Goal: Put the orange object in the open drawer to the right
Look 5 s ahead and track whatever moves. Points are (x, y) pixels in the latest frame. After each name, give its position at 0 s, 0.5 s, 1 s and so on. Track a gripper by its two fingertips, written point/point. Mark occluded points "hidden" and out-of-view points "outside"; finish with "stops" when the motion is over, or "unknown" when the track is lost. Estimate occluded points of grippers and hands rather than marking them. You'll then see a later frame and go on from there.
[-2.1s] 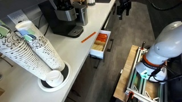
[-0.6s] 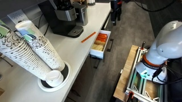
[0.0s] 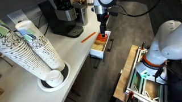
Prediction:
long orange packet: (88, 37) (88, 37) (88, 37) (88, 37) (88, 37) (88, 37) (88, 37) (88, 37) (88, 37) (89, 37) (91, 34)
gripper: (105, 31)/(104, 37) (104, 31)/(104, 37) (96, 35)/(99, 40) (90, 36)/(94, 40) (90, 36)/(94, 40) (89, 36)/(94, 40) (89, 33)/(94, 37) (89, 34)/(94, 38) (88, 36)/(91, 39) (89, 37)/(90, 38) (91, 34)/(91, 34)

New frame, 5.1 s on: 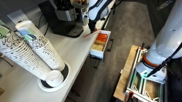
long orange packet: (92, 33) (100, 28) (106, 30) (111, 32) (108, 34) (105, 35) (103, 37) (102, 38) stops
gripper: (92, 33)/(92, 33) (100, 27)/(100, 27) (111, 28)/(111, 28) (111, 33)/(111, 33) (107, 35)/(108, 35) (105, 35)/(105, 35) (102, 36)/(102, 36) (100, 36)/(101, 37) (100, 29)/(103, 33) (103, 22)/(105, 27) (102, 19)/(104, 25)

